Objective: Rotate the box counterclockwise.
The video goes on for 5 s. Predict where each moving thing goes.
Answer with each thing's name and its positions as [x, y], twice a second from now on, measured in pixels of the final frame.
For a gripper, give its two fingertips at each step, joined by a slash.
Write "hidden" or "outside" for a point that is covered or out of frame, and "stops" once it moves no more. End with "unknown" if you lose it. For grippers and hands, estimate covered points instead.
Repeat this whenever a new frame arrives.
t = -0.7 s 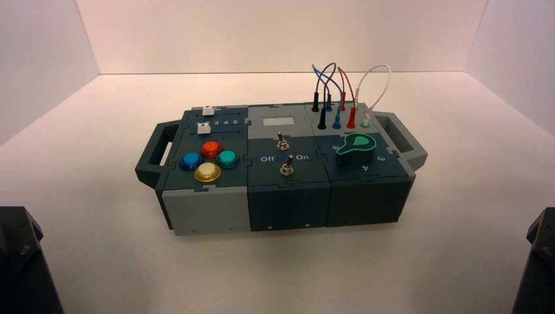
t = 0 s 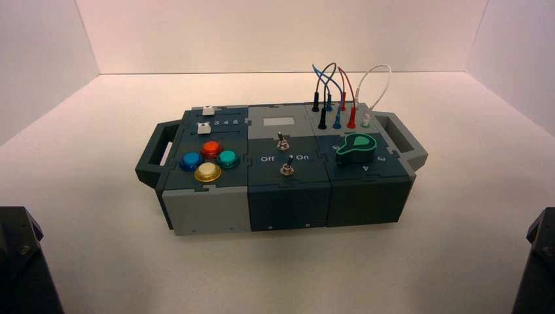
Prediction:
robot's left gripper: outside outside outside [176, 41]/[176, 41] [206, 73]/[206, 73] [213, 95]/[213, 95] [217, 107]/[217, 107] [214, 108]/[214, 108] [211, 107]/[211, 107] [214, 112]/[214, 112] [218, 118]/[218, 118]
robot's right gripper: outside outside [412, 2]/[412, 2] [378, 83]/[379, 83] [376, 148]/[377, 148] [374, 197]/[375, 197] [365, 207]/[365, 207] [359, 225]/[359, 225] [367, 216]/[368, 216] [380, 198]/[381, 198] [387, 179]/[387, 179]

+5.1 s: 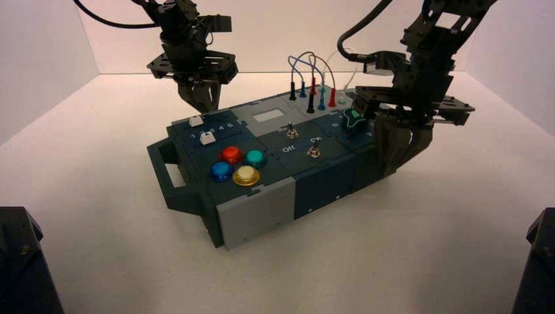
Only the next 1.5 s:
control box with buttons and wires: [282, 157] [269, 159] [289, 159] [304, 159]
robot's left gripper: [217, 119]/[217, 119] [215, 128]/[215, 128] [218, 132]/[218, 132] [224, 138]/[224, 139]
robot's right gripper: [386, 174]/[387, 174] [371, 147]/[371, 147] [360, 124]/[360, 124] [351, 107]/[351, 107]

